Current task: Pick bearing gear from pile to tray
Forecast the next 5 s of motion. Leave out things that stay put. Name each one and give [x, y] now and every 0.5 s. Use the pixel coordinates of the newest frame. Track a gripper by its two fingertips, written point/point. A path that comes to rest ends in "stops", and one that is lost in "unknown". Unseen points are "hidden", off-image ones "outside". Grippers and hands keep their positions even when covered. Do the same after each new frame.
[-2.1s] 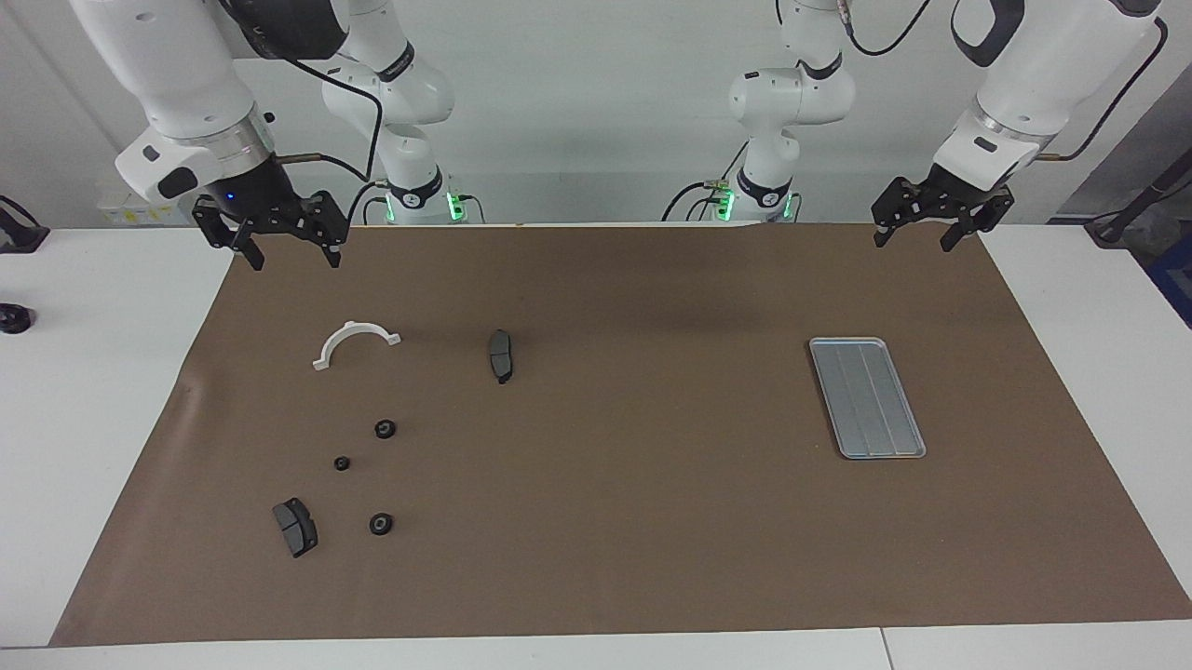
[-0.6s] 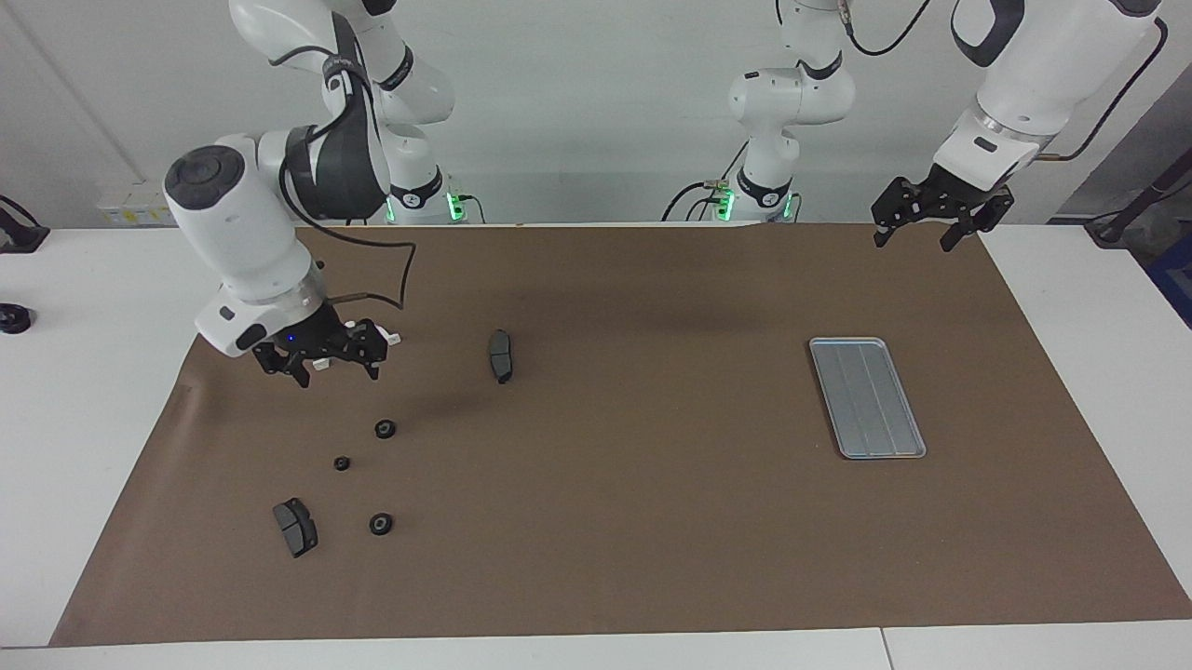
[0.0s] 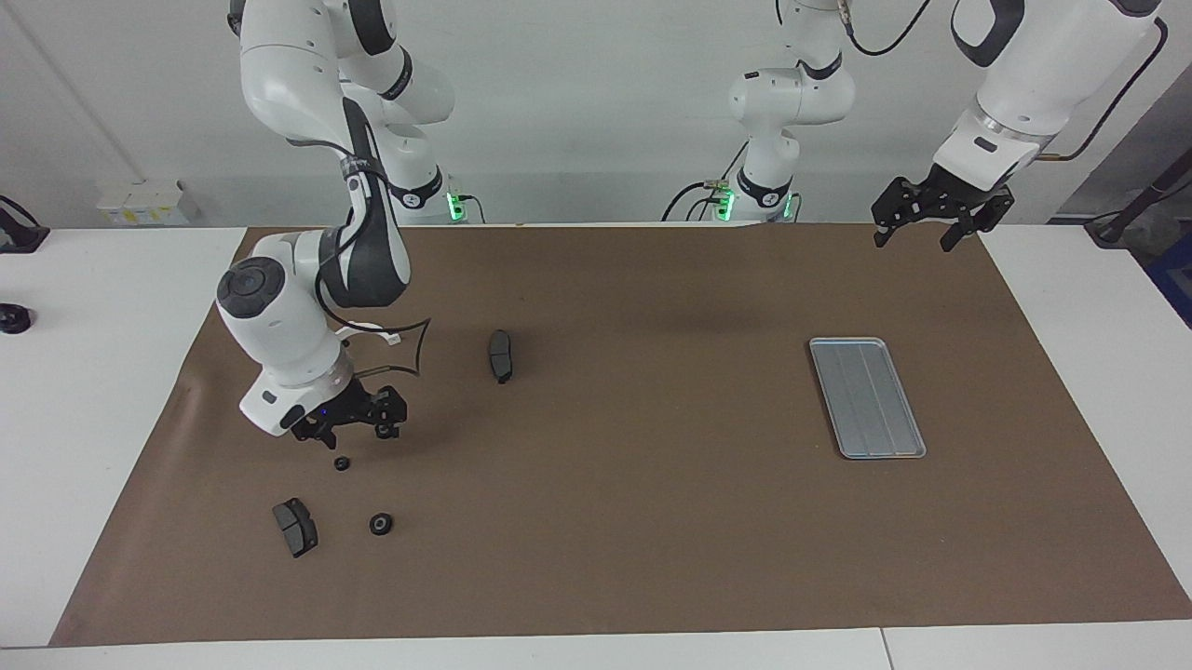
black bearing gear: [385, 428] [385, 428] [385, 428] [385, 428] [385, 428] [394, 431] [485, 411] [586, 391] [654, 381] [679, 381] [676, 396]
robot's right gripper: [337, 445]/[395, 434] [375, 445]/[427, 433] [368, 441]/[413, 431] [374, 434]/[402, 428] [378, 432]/[397, 428] [383, 436]/[403, 431] [475, 419]/[496, 416] [582, 393]/[601, 390] [655, 388]/[673, 384] [667, 383]/[696, 376] [634, 397]/[673, 388]

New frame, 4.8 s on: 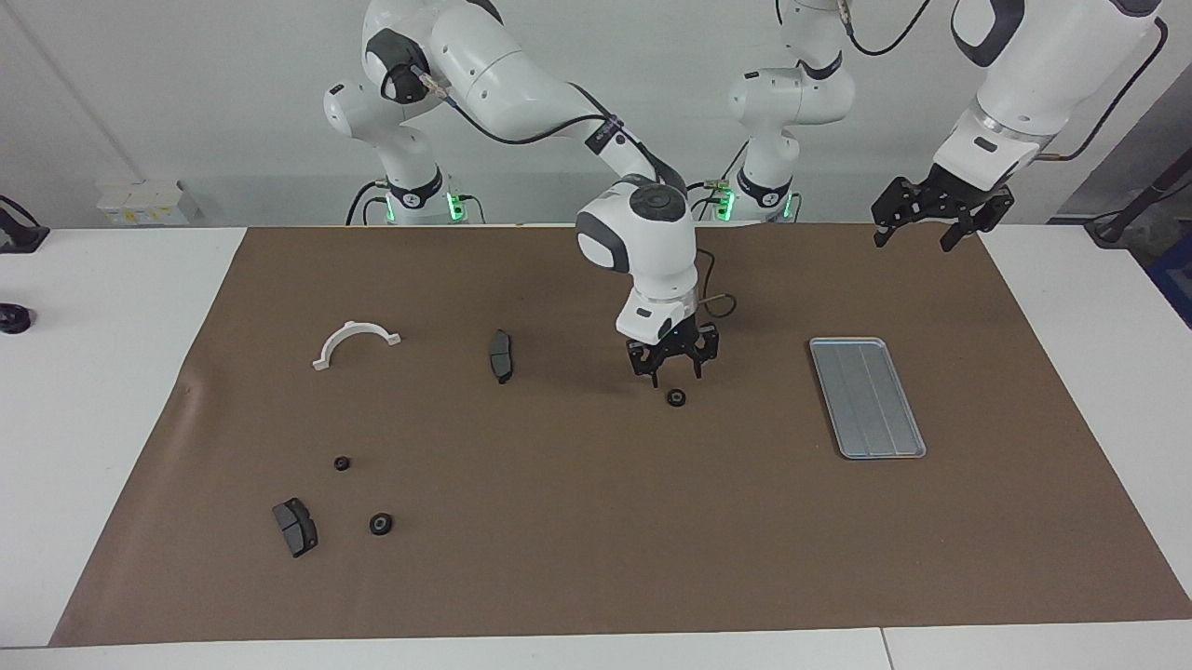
black bearing gear: [676, 396] [676, 396] [676, 396] [676, 396] [676, 396] [676, 396] [676, 396] [690, 396] [815, 385] [871, 374] [855, 370]
black bearing gear: [380, 523] [380, 523] [380, 523] [380, 523] [380, 523] [380, 523] [383, 521] [374, 515] [466, 481] [565, 447] [639, 411]
robot's left gripper: [883, 241]/[945, 244] [883, 241]/[945, 244] [874, 263]/[936, 264] [738, 330]/[791, 324] [679, 387]/[726, 373] [657, 402]/[699, 388] [667, 404]/[686, 397] [682, 403]/[699, 397] [830, 389]/[848, 383] [871, 377]/[887, 373] [842, 369]/[869, 363]
robot's right gripper: [656, 385]/[696, 376] [560, 440]/[601, 430] [421, 498]/[466, 482] [353, 534]/[401, 518] [355, 542]/[401, 526] [365, 538]/[402, 525] [368, 532]/[396, 522] [363, 522]/[385, 515] [401, 498]/[423, 493] [555, 453]/[576, 450] [671, 401]/[691, 397]

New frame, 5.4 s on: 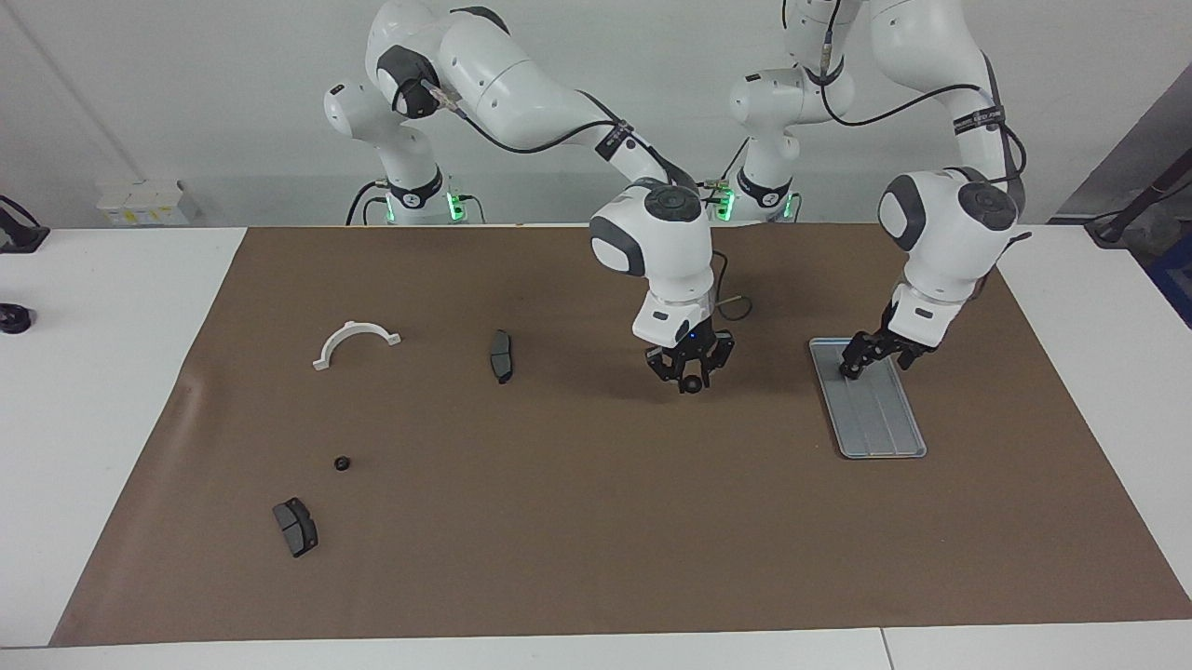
black bearing gear: [691, 383] [685, 398] [685, 398] [685, 398] [685, 398] [706, 402] [733, 406] [836, 398] [883, 391] [874, 389] [872, 389]
small black bearing gear: [341, 462] [341, 462] [341, 462] hidden [341, 462] [340, 461] [339, 460] [355, 459] [448, 442] [579, 411] [660, 390]
robot's left gripper: [857, 376]/[904, 366] [824, 382]/[873, 371] [699, 393]/[743, 377] [661, 399]/[703, 383] [671, 404]/[702, 393] [679, 404]/[695, 398] [707, 412]/[724, 405] [852, 405]/[868, 397] [881, 394]/[897, 389] [868, 391]/[890, 384] [866, 386]/[915, 374]
robot's right gripper: [682, 391]/[704, 386] [657, 406]/[696, 396] [499, 487]/[542, 476] [380, 509]/[425, 496] [324, 492]/[366, 482] [330, 470]/[355, 464] [332, 460]/[347, 457] [331, 460]/[346, 456] [444, 447]/[459, 444] [598, 406]/[612, 403] [655, 391]/[669, 387]

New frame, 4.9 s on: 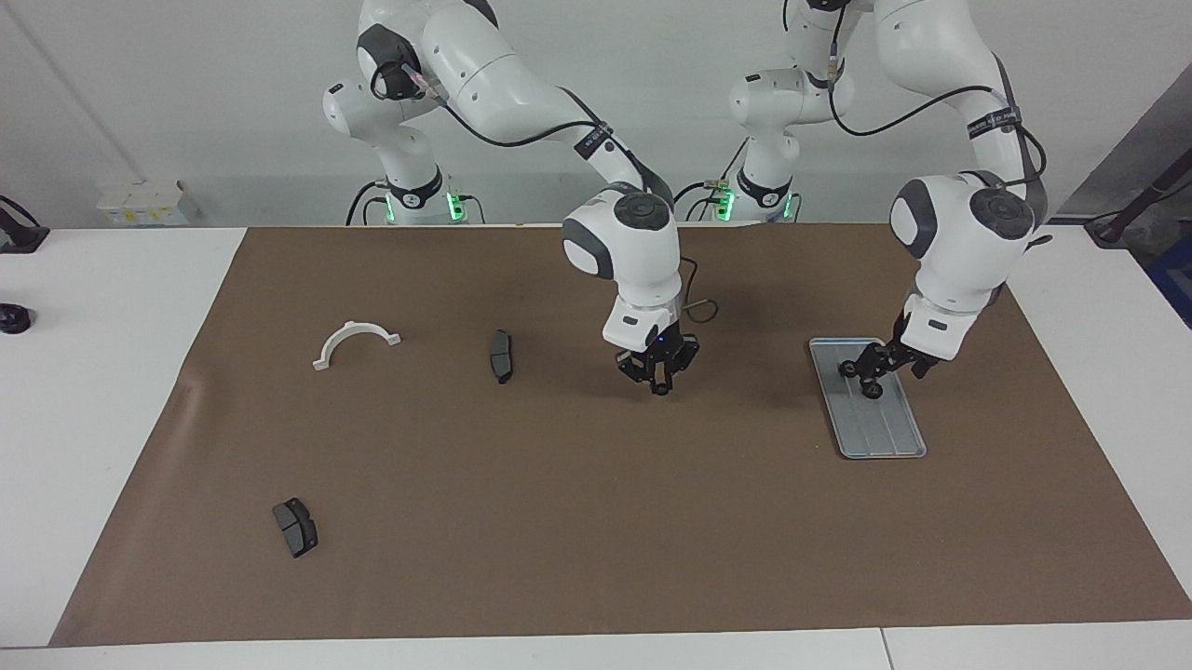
small black bearing gear: [659, 389] [665, 402] [665, 402] [662, 403] [659, 404] [668, 409] [786, 412] [851, 405] stops
robot's left gripper: [870, 387]/[918, 374] [798, 390]/[848, 378] [681, 403]/[726, 387] [646, 408]/[679, 396] [656, 410]/[674, 404] [665, 412]/[676, 408] [784, 417]/[794, 411] [870, 408]/[880, 402] [859, 407]/[868, 401] [854, 416]/[870, 406] [865, 385]/[913, 370]
robot's right gripper: [654, 391]/[667, 388] [635, 392]/[674, 384] [503, 358]/[551, 353] [348, 292]/[412, 286] [269, 274]/[340, 271] [300, 251]/[369, 248] [296, 258]/[364, 257] [284, 259]/[352, 259] stops

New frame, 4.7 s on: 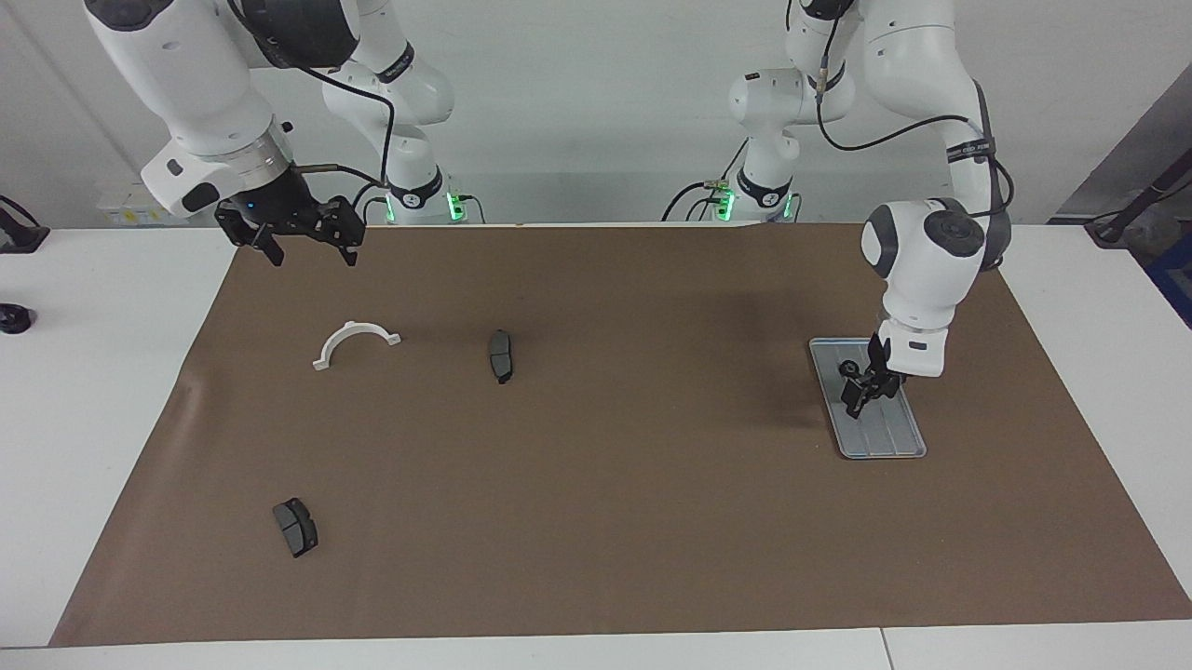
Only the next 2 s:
robot's left gripper: [858, 414]/[888, 396] [866, 351]/[923, 345] [872, 271]/[933, 269] [883, 238]/[945, 239] [883, 236]/[945, 237]

